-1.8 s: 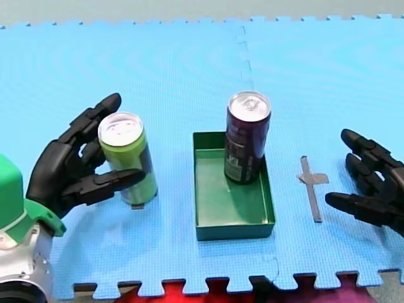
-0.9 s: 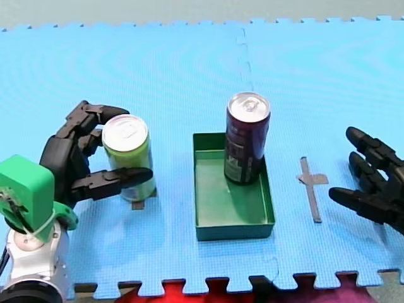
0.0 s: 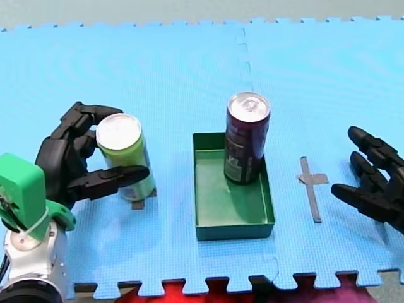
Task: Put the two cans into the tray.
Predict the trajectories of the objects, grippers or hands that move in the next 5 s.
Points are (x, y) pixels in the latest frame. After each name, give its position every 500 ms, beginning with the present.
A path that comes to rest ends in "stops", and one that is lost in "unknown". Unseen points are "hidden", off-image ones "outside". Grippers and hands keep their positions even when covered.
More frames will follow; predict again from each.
green can: (127, 157) (125, 153) (125, 148) (128, 144) (141, 144) (144, 139) (149, 128) (161, 117) (176, 116) (194, 119) (212, 130)
robot's left hand: (133, 151) (130, 148) (133, 140) (137, 138) (149, 139) (154, 132) (153, 120) (171, 114) (185, 111) (201, 114) (224, 127)

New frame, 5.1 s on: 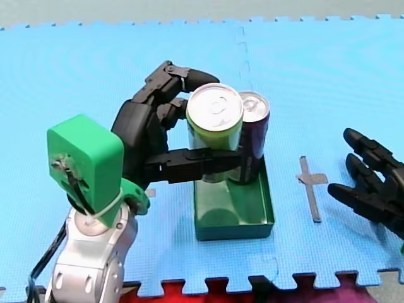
green can: (215, 131) (225, 140) (230, 154) (226, 157) (221, 161) (221, 165) (219, 170) (219, 173) (219, 175) (221, 180) (221, 183)
robot's left hand: (225, 127) (235, 136) (240, 148) (233, 153) (231, 154) (231, 159) (229, 162) (228, 165) (229, 167) (231, 173) (230, 177)

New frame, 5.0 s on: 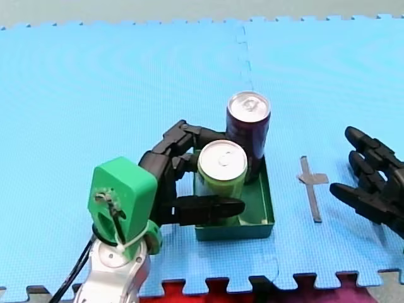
robot's left hand: (230, 177) (231, 178) (230, 181) (223, 170) (208, 156) (207, 155) (185, 174) (181, 181) (128, 190) (129, 171) (124, 162)
robot's right hand: (349, 165) (349, 164) (349, 164) (350, 164) (352, 162) (353, 162) (353, 160) (354, 159) (355, 162) (340, 162) (328, 159)

